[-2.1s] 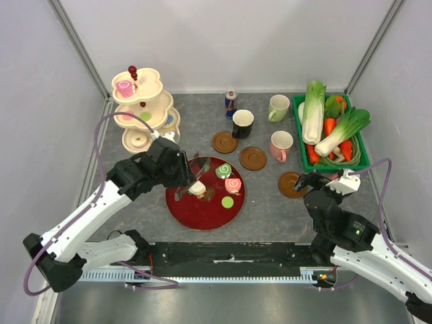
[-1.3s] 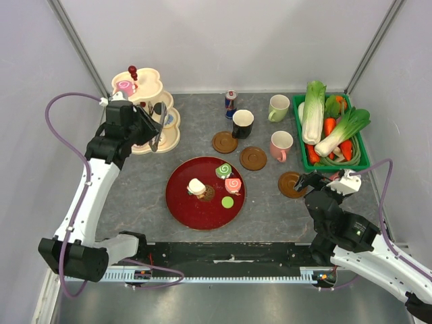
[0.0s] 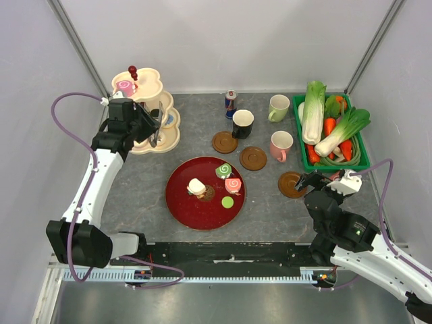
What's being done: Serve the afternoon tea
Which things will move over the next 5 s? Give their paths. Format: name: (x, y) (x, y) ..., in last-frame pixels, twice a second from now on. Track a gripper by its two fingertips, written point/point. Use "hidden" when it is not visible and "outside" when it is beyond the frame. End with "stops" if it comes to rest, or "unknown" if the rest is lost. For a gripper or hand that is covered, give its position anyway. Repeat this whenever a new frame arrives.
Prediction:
metal tongs: (155, 124) (166, 132) (200, 158) (211, 193) (206, 206) (205, 209) (205, 210) (204, 211) (205, 209) (206, 204) (207, 197)
robot's left gripper: (150, 130)/(159, 123) (160, 139)/(168, 133) (202, 162)/(211, 162) (202, 198)/(212, 200) (197, 209)/(207, 211) (199, 210)/(209, 212) (200, 212)/(209, 214) (199, 212)/(208, 214) (201, 210)/(210, 211) (202, 207)/(210, 208) (201, 199)/(210, 199)

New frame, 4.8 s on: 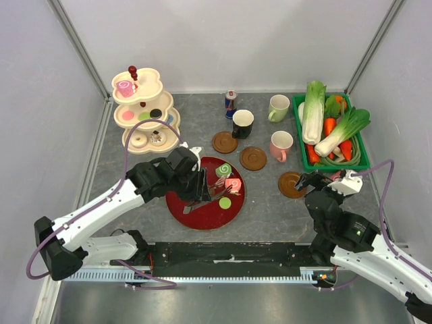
metal tongs: (208, 195) (207, 202) (204, 208) (204, 210) (205, 208) (206, 205) (198, 179) (184, 149) (166, 129) (164, 125) (162, 124)
green macaron: (225, 202) (225, 202) (225, 202) (225, 202) (225, 202) (226, 199) (213, 165) (194, 130) (172, 106) (169, 105) (165, 106)
robot's left gripper: (202, 199)/(210, 199) (199, 204)/(210, 205) (198, 209)/(209, 210) (199, 211)/(210, 213) (200, 210)/(210, 212) (202, 206)/(211, 207) (196, 189)/(205, 189) (176, 150)/(185, 147) (163, 133)/(170, 129) (162, 130)/(169, 125) (160, 129)/(167, 125)

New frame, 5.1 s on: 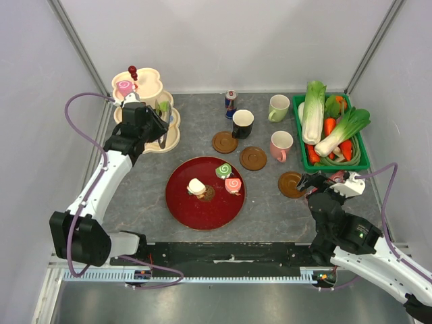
metal tongs: (162, 124) (161, 122) (161, 122) (164, 123) (176, 133) (198, 161) (198, 180) (202, 183) (205, 181) (207, 178) (209, 173)
robot's left gripper: (160, 129)/(167, 124) (157, 126)/(164, 121) (157, 127)/(164, 121) (158, 125)/(166, 119) (171, 139)/(178, 134) (192, 166)/(200, 163) (191, 188)/(197, 183) (198, 190)/(203, 185) (202, 189)/(204, 185) (200, 177)/(206, 172) (201, 177)/(210, 174)

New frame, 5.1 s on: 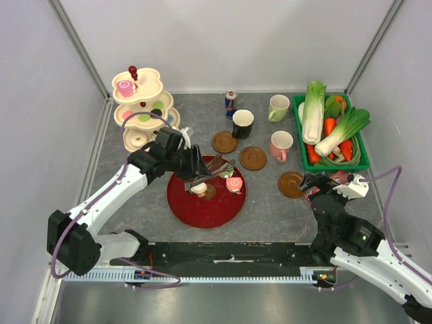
robot's left gripper: (201, 176)/(210, 175) (202, 178)/(212, 177) (205, 180)/(215, 179) (205, 179)/(215, 178) (203, 170)/(214, 168) (205, 174)/(216, 172) (207, 175)/(217, 174) (207, 173)/(215, 172) (202, 165)/(212, 164) (201, 174)/(212, 172) (202, 176)/(214, 174)

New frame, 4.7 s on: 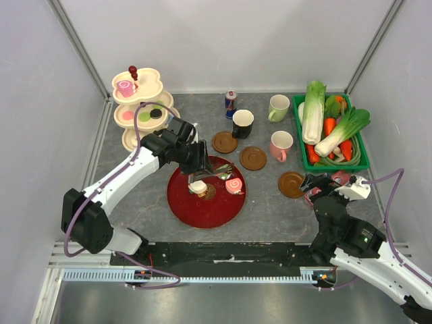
metal tongs: (210, 172) (210, 173) (211, 171) (208, 167) (202, 170) (201, 179) (206, 180) (207, 180) (208, 175) (183, 130) (154, 88)
green swirl roll cake: (224, 172) (223, 172) (222, 173) (222, 174) (222, 173) (222, 173) (222, 173) (218, 172) (221, 171) (192, 119) (160, 69)
robot's left gripper: (201, 174)/(212, 172) (204, 175)/(215, 173) (206, 175)/(214, 174) (204, 166)/(212, 164) (187, 173)/(199, 170) (194, 182)/(205, 177) (197, 183)/(208, 178) (200, 184)/(210, 179) (202, 180)/(210, 176) (190, 149)/(197, 144) (149, 95)/(156, 88)

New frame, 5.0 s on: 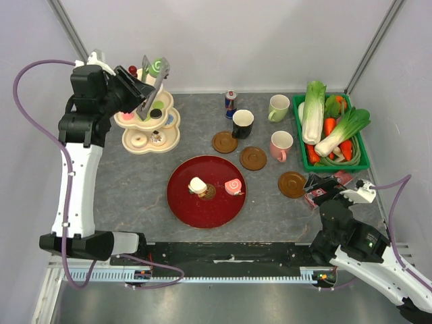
metal tongs: (151, 87) (139, 94) (140, 97) (141, 98) (140, 97) (138, 95) (145, 107) (170, 145) (183, 181) (181, 194) (185, 194)
green swirl roll cake: (157, 68) (145, 80) (145, 84) stops
robot's left gripper: (146, 95)/(153, 88) (134, 101)/(141, 94) (134, 105)/(142, 97) (135, 107)/(143, 98) (133, 107)/(143, 97) (128, 103)/(139, 93) (129, 106)/(139, 97) (189, 139)/(199, 135) (170, 187)/(181, 182) (174, 198)/(185, 193) (177, 198)/(189, 192)

